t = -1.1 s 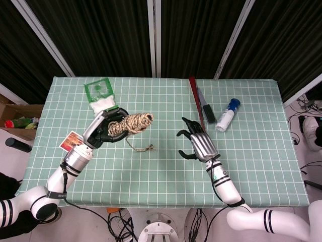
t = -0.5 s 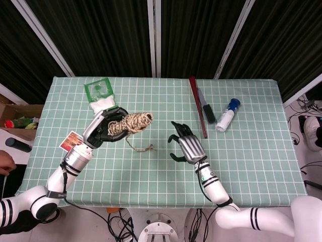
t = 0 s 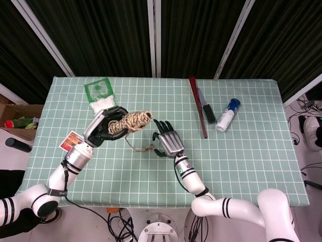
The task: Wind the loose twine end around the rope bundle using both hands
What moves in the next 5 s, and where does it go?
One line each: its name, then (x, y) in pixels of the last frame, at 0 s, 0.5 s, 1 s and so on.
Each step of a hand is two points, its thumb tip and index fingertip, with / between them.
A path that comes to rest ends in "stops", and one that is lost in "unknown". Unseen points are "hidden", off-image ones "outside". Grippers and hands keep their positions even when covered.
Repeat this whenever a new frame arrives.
beige twine rope bundle: (131, 123) (129, 124) (130, 125) (128, 124) (125, 121) (123, 114) (127, 113) (140, 129) (152, 153) (153, 161) (140, 146)
left robot hand: (126, 131)/(127, 114) (125, 132)/(126, 116) (126, 132)/(127, 116) (125, 131)/(126, 116) (122, 129)/(123, 114) (121, 122)/(120, 108) (127, 120)/(124, 108) (141, 135)/(135, 123) (153, 158)/(148, 144) (150, 168)/(154, 152) (132, 155)/(140, 136)
right robot hand: (154, 150)/(153, 140) (150, 150)/(149, 144) (148, 150)/(148, 146) (148, 149)/(148, 147) (152, 147)/(153, 145) (165, 145)/(168, 143) (176, 149)/(179, 147) (154, 134)/(159, 131) (130, 109)/(134, 107) (141, 99)/(145, 97) (174, 101)/(178, 99)

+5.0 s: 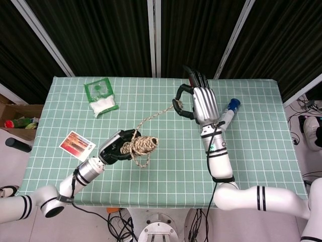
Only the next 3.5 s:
beige twine rope bundle: (140, 146) (131, 127) (133, 124) (139, 128) (145, 141) (151, 156) (151, 156) (147, 148)
left robot hand: (132, 155)/(140, 136) (125, 137)/(128, 118) (129, 133)/(129, 117) (137, 136)/(135, 122) (145, 150)/(143, 133) (146, 163)/(149, 146) (142, 164)/(150, 146) (138, 156)/(147, 138)
right robot hand: (174, 101)/(178, 99) (193, 132)/(197, 130) (192, 154)/(195, 152) (176, 167)/(177, 164) (146, 149)/(148, 145) (140, 127)/(144, 125) (151, 125)/(155, 123) (162, 130)/(165, 128)

